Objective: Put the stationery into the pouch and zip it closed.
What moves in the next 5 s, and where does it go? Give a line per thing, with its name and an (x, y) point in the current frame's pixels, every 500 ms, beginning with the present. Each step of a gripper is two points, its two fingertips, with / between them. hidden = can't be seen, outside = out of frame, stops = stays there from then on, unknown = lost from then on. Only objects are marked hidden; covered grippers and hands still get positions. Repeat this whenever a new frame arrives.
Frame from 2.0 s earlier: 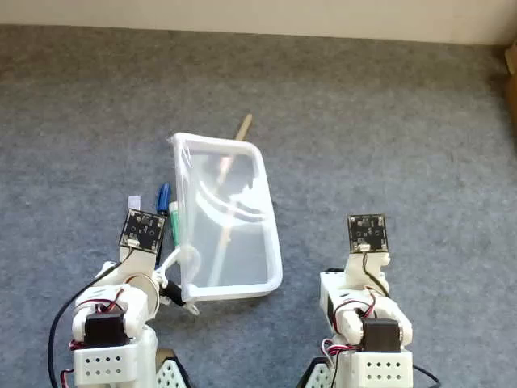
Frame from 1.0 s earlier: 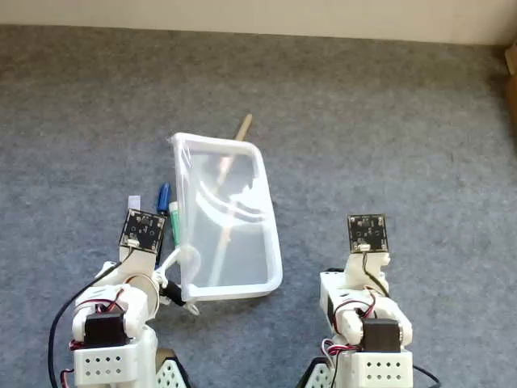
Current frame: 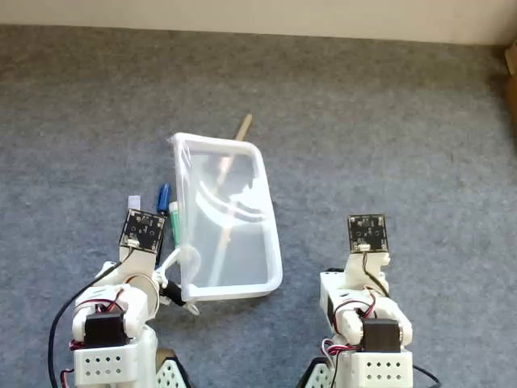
translucent zipper pouch: (226, 217) (226, 217) (226, 217) (226, 217) (226, 217) (226, 217) (225, 217) (226, 217) (233, 223) (234, 225) (240, 222)
left gripper: (139, 279)/(145, 280) (139, 279)/(145, 280) (134, 275)/(141, 277) (114, 259)/(126, 261) (119, 252)/(151, 258) (124, 255)/(163, 266) (128, 265)/(164, 280) (138, 268)/(172, 284) (155, 270)/(181, 291) (169, 272)/(186, 294) (187, 276)/(194, 289)

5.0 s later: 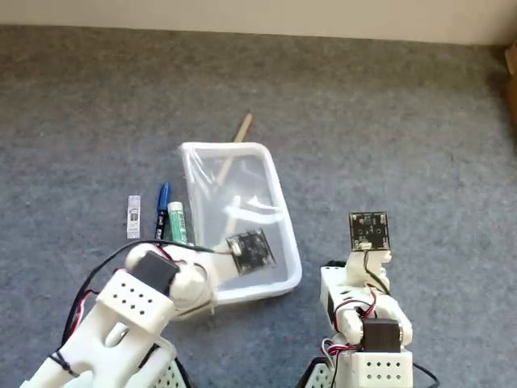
translucent zipper pouch: (240, 222) (254, 175) (240, 162) (242, 167) stops
left gripper: (187, 276)/(194, 289) (191, 255)/(200, 262) (155, 242)/(171, 249) (144, 233)/(183, 239) (157, 239)/(196, 251) (202, 252)/(231, 278) (123, 230)/(166, 235) (97, 234)/(138, 224) (87, 236)/(126, 220) (86, 236)/(125, 220) (83, 238)/(121, 220)
right gripper: (330, 264)/(338, 263) (330, 264)/(338, 263) (330, 264)/(338, 263) (330, 264)/(338, 263) (330, 264)/(338, 263) (330, 264)/(338, 263) (337, 262)/(343, 261) (309, 237)/(316, 235) (272, 234)/(284, 229) (231, 247)/(251, 236) (210, 259)/(231, 243)

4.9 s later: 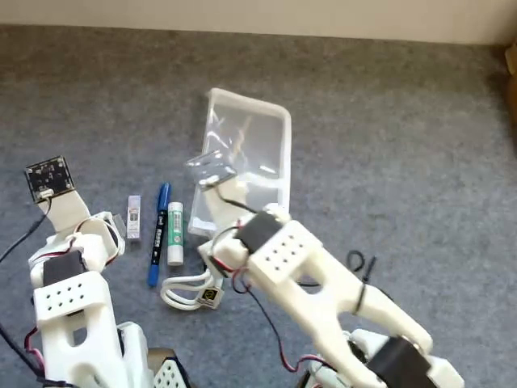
translucent zipper pouch: (242, 167) (242, 167) (242, 167) (244, 167) (241, 167) (245, 168) (246, 169) (254, 168) (261, 168) stops
right gripper: (212, 259)/(233, 242) (204, 261)/(225, 246) (201, 265)/(221, 251) (202, 265)/(218, 253) (201, 263)/(212, 254) (203, 264)/(211, 258) (208, 267)/(216, 260) (231, 258)/(239, 252) (251, 251)/(259, 245) (252, 251)/(261, 244) (250, 256)/(267, 244)

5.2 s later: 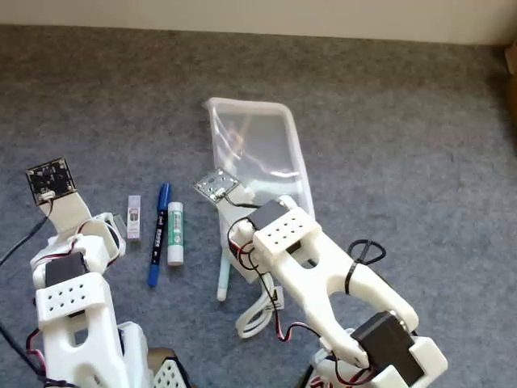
translucent zipper pouch: (262, 170) (262, 170) (262, 170) (263, 159) (269, 154) (268, 156) (269, 163) (267, 167) stops
left gripper: (83, 238)/(121, 221) (83, 238)/(121, 221) (83, 238)/(121, 221) (95, 212)/(139, 197) (158, 188)/(209, 193) (178, 197)/(229, 206) (185, 199)/(233, 208) (190, 199)/(239, 210) (191, 206)/(239, 218) (200, 211)/(245, 226) (202, 209)/(243, 222)
right gripper: (249, 259)/(270, 244) (250, 262)/(271, 247) (257, 260)/(266, 253) (246, 226)/(258, 221) (251, 215)/(265, 208) (245, 224)/(260, 215) (245, 224)/(262, 216) (235, 233)/(253, 224) (235, 235)/(253, 226) (243, 240)/(259, 231) (246, 240)/(262, 231)

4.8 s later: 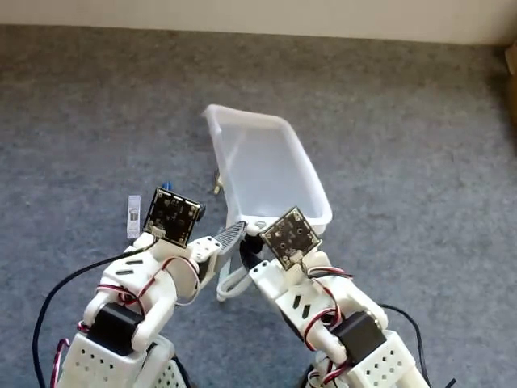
translucent zipper pouch: (267, 170) (266, 171) (265, 166) (266, 164) (272, 165) (277, 167) (279, 175) (280, 180) (271, 181) (244, 172) (218, 166)
beige pen: (233, 154) (233, 154) (235, 154) (242, 155) (251, 157) (250, 157) (253, 159) (254, 160) (254, 159) (239, 154) (224, 150)
left gripper: (204, 208)/(246, 222) (200, 211)/(239, 222) (194, 205)/(228, 213) (192, 202)/(214, 205) (189, 203)/(210, 203) (184, 204)/(222, 210) (190, 207)/(228, 215) (192, 207)/(228, 215) (193, 202)/(212, 207) (176, 195)/(185, 197) (149, 191)/(158, 192)
right gripper: (243, 241)/(259, 232) (250, 238)/(266, 230) (252, 237)/(269, 228) (259, 232)/(276, 222) (270, 225)/(288, 216) (269, 230)/(286, 219) (256, 245)/(274, 231) (250, 255)/(267, 240) (253, 258)/(269, 244) (261, 244)/(279, 232) (271, 228)/(288, 217)

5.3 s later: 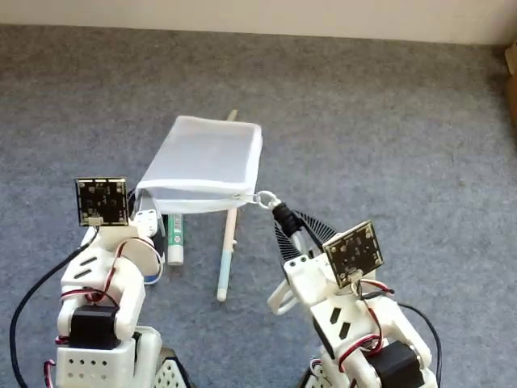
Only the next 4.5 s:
translucent zipper pouch: (206, 166) (209, 172) (212, 179) (205, 180) (184, 175) (162, 169) (143, 167) (130, 170) (117, 173) (109, 175)
left gripper: (135, 190)/(143, 190) (143, 193)/(151, 194) (152, 197)/(160, 197) (147, 196)/(155, 196) (121, 188)/(129, 188) (96, 179)/(104, 179) (77, 175)/(85, 174) (68, 176)/(76, 174) (58, 177)/(67, 174) (53, 178)/(61, 175)
right gripper: (275, 221)/(292, 211) (272, 227)/(291, 217) (270, 234)/(289, 222) (269, 235)/(288, 223) (269, 229)/(289, 215) (269, 223)/(290, 207) (267, 219)/(290, 203) (263, 218)/(288, 203) (258, 216)/(286, 202) (255, 216)/(284, 202)

